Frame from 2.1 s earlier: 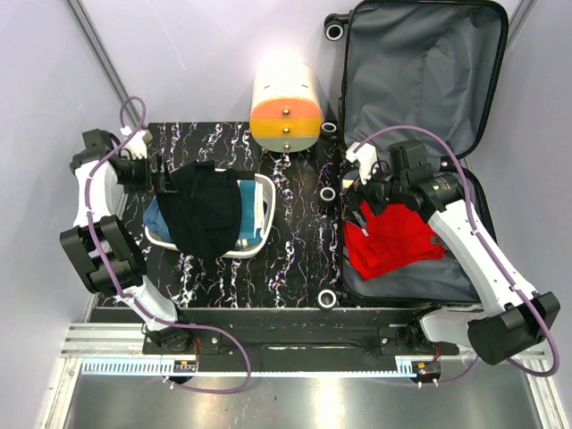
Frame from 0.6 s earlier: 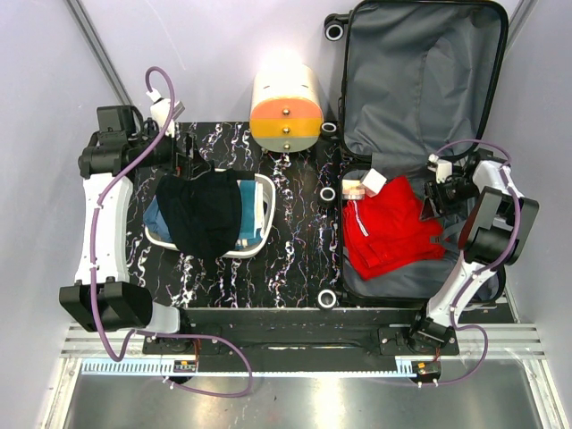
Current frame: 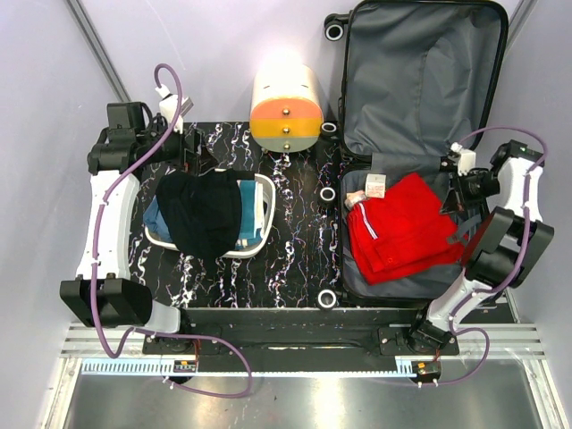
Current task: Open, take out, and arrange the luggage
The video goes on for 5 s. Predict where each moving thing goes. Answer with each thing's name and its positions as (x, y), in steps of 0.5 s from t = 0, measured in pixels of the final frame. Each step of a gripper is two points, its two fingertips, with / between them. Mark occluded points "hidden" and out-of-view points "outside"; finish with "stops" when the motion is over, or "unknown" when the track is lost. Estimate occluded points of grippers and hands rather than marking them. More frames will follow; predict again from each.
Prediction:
red folded garment: (404, 231) (403, 237) (400, 238) (412, 227) (433, 209) (412, 224) (404, 234) (404, 237) (351, 211) (261, 194) (208, 199)
left gripper: (217, 164)/(195, 174) (223, 162)/(201, 173) (227, 164)/(205, 175) (242, 171)/(219, 182) (275, 176)/(251, 194) (344, 171)/(332, 206) (392, 212)/(376, 226) (381, 210)/(370, 221) (324, 190)/(315, 198) (230, 183)/(222, 191) (173, 191)/(165, 200)
right gripper: (442, 212)/(454, 212) (440, 225)/(451, 222) (434, 226)/(446, 224) (440, 210)/(451, 211) (452, 184)/(461, 189) (433, 201)/(442, 207) (423, 209)/(431, 217) (416, 208)/(430, 224) (422, 179)/(433, 203) (429, 149)/(435, 178) (424, 154)/(431, 181)

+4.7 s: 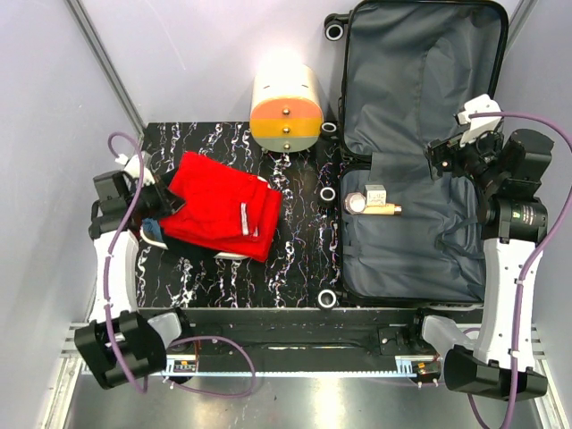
red folded garment: (219, 206) (202, 195) (199, 201) (201, 205) (203, 206) (187, 175) (173, 145) (167, 134) (167, 134) (167, 134) (166, 128)
white laundry basket: (208, 215) (205, 216) (204, 216) (204, 216) (204, 216) (190, 187) (177, 159) (173, 148) (173, 148) (173, 148) (173, 143)
black garment: (198, 213) (194, 213) (193, 214) (193, 214) (193, 214) (181, 183) (169, 155) (164, 145) (164, 145) (164, 145) (164, 140)
left gripper: (184, 202)/(177, 210) (167, 185)/(158, 195) (162, 196)/(151, 205) (193, 195)/(186, 219) (222, 194)/(218, 232) (199, 156)/(200, 190) (177, 121)/(185, 152) (171, 110)/(179, 141) (157, 140)/(158, 170) (177, 172)/(175, 192) (196, 152)/(200, 177)
right gripper: (427, 150)/(433, 179) (422, 156)/(429, 181) (419, 159)/(428, 183) (413, 169)/(424, 190) (406, 181)/(419, 198) (407, 185)/(419, 203) (409, 189)/(419, 206) (409, 191)/(420, 207) (408, 192)/(420, 209) (407, 192)/(418, 208) (397, 179)/(409, 193)

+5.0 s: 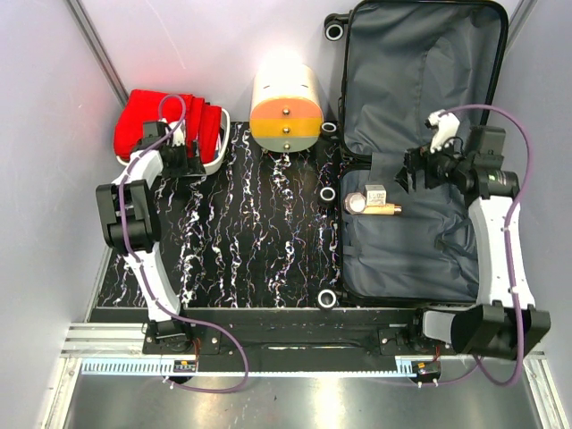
round three-drawer organizer: (286, 106) (286, 106) (286, 106) (285, 106) (278, 109) (269, 112) stops
grey-green drawer: (286, 143) (286, 143) (286, 143) (285, 143) (277, 145) (267, 148) stops
yellow drawer: (286, 128) (286, 128) (286, 128) (284, 128) (276, 130) (266, 132) stops
left gripper: (198, 150)/(202, 175) (207, 176)/(192, 191) (214, 186)/(192, 196) (217, 177)/(194, 188) (211, 167)/(192, 181) (203, 157)/(190, 175) (230, 161)/(225, 178) (245, 150)/(245, 166) (259, 147)/(255, 159) (268, 147)/(259, 157) (271, 147)/(262, 156)
right gripper: (396, 178)/(408, 192) (328, 115)/(340, 126) (302, 106)/(318, 122) (296, 111)/(313, 126) (292, 116)/(310, 130) (289, 120)/(307, 134) (342, 159)/(357, 173) (370, 165)/(383, 182) (373, 167)/(385, 182) stops

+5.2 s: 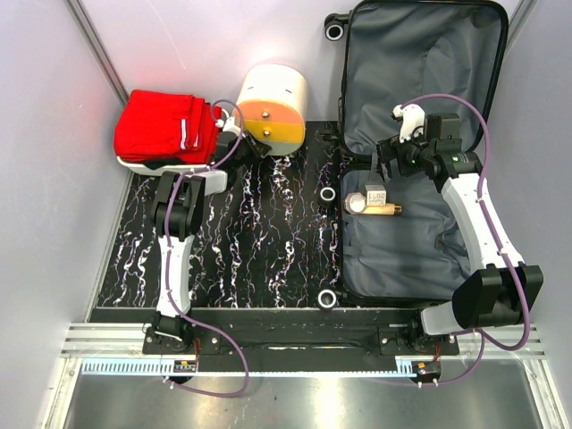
grey-green drawer: (270, 147) (268, 154) (267, 160) stops
small white box: (375, 195) (375, 195) (375, 195) (375, 195) (375, 195) (373, 195) (369, 194) (370, 194) (370, 194) (371, 194) (365, 181)
left gripper: (271, 147)/(263, 156) (268, 161)/(261, 170) (267, 170)/(259, 178) (267, 167)/(251, 181) (255, 164)/(237, 179) (247, 164)/(229, 179) (247, 164)/(228, 178) (257, 160)/(238, 172) (260, 163)/(241, 175) (259, 162)/(240, 175) (265, 166)/(244, 178)
right gripper: (374, 167)/(386, 182) (376, 168)/(388, 183) (379, 176)/(390, 192) (376, 186)/(393, 206) (372, 190)/(393, 210) (371, 191)/(392, 208) (374, 189)/(392, 205) (371, 185)/(383, 196) (366, 190)/(379, 196) (364, 195)/(378, 199) (361, 189)/(378, 198)

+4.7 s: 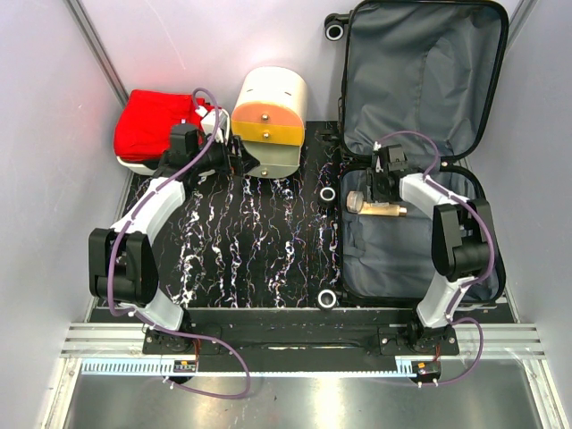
small white box: (376, 193) (355, 170) (318, 191) (313, 192) (311, 193) (291, 174) (267, 152) stops
left gripper: (259, 162)/(240, 175) (270, 169)/(246, 180) (297, 168)/(297, 201) (307, 174)/(305, 205) (312, 177)/(309, 207) (294, 166)/(286, 188) (272, 150)/(264, 166) (271, 147)/(267, 163) (273, 139)/(270, 162) (258, 148)/(255, 170) (256, 155)/(251, 170)
right gripper: (369, 198)/(383, 200) (354, 181)/(373, 195) (324, 202)/(344, 209) (319, 205)/(342, 210) (316, 206)/(341, 211) (323, 195)/(349, 203) (336, 182)/(359, 194) (341, 179)/(362, 193) stops

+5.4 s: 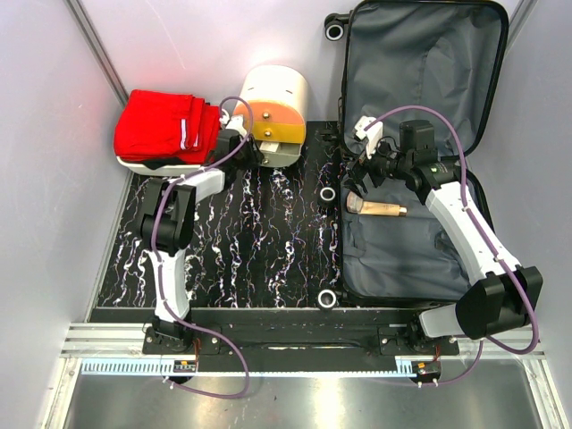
yellow drawer: (269, 131) (269, 131) (270, 131) (270, 131) (270, 131) (270, 131) (270, 131) (269, 134) (268, 139) stops
left gripper: (262, 156)/(256, 166) (267, 149)/(259, 162) (271, 143)/(262, 157) (276, 137)/(267, 151) (276, 134)/(269, 147) (275, 134)/(269, 147) (275, 134)/(268, 147) (272, 141)/(265, 153) (270, 150)/(262, 161) (259, 150)/(257, 167) (246, 147)/(253, 173)
right gripper: (341, 183)/(363, 197) (342, 182)/(362, 196) (342, 182)/(362, 195) (342, 181)/(362, 195) (342, 181)/(362, 195) (342, 181)/(362, 195) (342, 181)/(362, 195) (343, 183)/(362, 196) (344, 185)/(362, 198) (351, 185)/(367, 201) (359, 183)/(375, 204)

